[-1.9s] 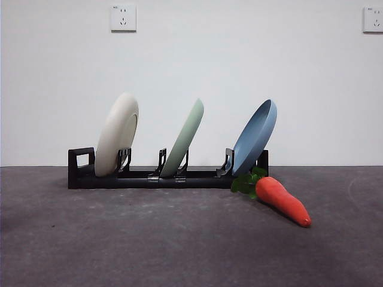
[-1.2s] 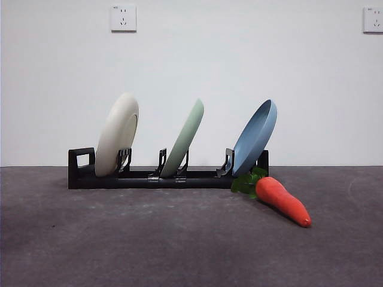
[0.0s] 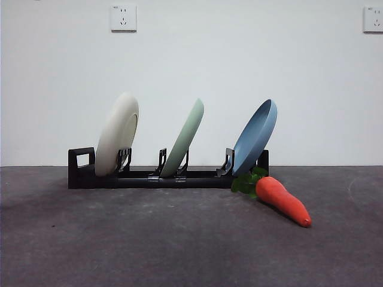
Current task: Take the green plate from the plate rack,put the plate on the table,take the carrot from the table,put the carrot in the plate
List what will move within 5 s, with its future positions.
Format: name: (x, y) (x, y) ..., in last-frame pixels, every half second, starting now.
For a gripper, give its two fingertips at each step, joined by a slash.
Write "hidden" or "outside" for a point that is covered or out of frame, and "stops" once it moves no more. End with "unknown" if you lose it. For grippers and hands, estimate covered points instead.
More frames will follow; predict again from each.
green plate: (183, 138) (183, 138) (183, 138) (183, 138) (179, 123) (164, 66) (158, 91) (170, 182) (181, 210) stops
left gripper: outside (174, 74)/(210, 62) (182, 113)/(216, 109) (188, 122)/(207, 123) (195, 121)/(201, 123) outside outside (185, 190)/(192, 199) (181, 218)/(211, 250) outside outside
right gripper: outside outside outside outside outside outside outside outside (318, 49)/(367, 90) (261, 152)/(311, 163) (260, 192)/(298, 196)

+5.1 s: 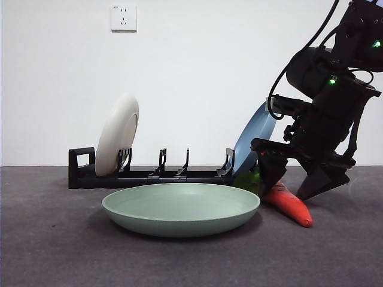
orange carrot with green leaves: (275, 197) (283, 185) (189, 158) (185, 198) stops
right gripper: (261, 196)/(297, 199) (267, 193)/(291, 184) (173, 165)/(202, 158) (175, 196)/(210, 191) (248, 77)/(303, 106) outside outside outside outside outside outside

